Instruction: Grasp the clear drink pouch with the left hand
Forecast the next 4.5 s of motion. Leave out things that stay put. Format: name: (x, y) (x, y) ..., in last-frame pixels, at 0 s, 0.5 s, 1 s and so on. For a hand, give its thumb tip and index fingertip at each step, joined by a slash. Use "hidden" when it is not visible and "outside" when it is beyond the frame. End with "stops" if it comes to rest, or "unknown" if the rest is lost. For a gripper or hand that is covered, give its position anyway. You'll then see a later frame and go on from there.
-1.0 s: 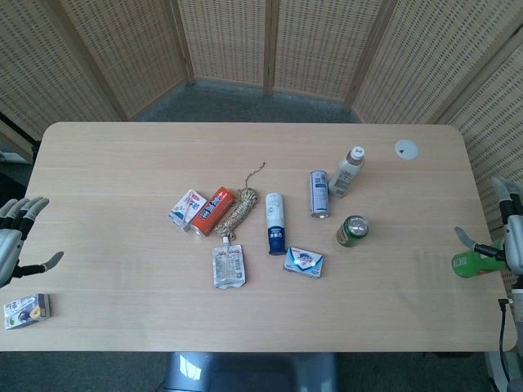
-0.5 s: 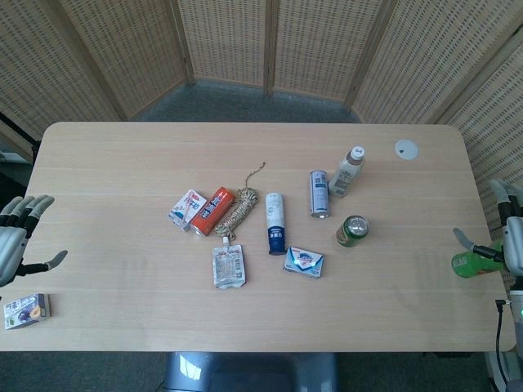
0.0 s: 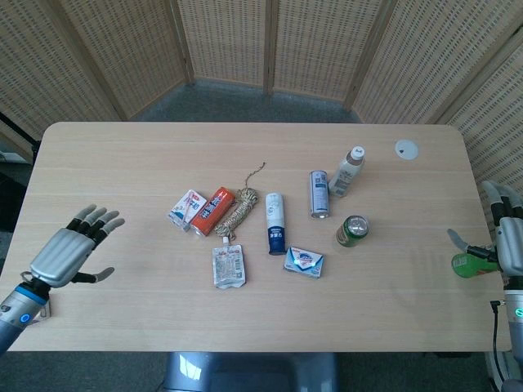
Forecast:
clear drink pouch: (229, 265) (229, 265) (229, 265) (229, 265) (229, 265) (230, 265) (230, 265) (228, 264) (224, 255) (217, 233)
left robot hand: (114, 269)/(124, 220) (166, 284)/(191, 246) (186, 289)/(213, 254) (199, 291)/(226, 258) (211, 289)/(238, 258) (219, 287)/(244, 256) (220, 287)/(245, 256) (219, 284)/(240, 259) (215, 273)/(235, 249) (206, 252)/(225, 226)
right robot hand: (449, 230)/(485, 182) (436, 235)/(467, 188) (434, 236)/(464, 188) (437, 238)/(468, 190) (441, 240)/(473, 193) (446, 240)/(479, 193) (449, 239)/(483, 192) (450, 239)/(484, 192) (448, 238)/(483, 191) (445, 238)/(478, 192)

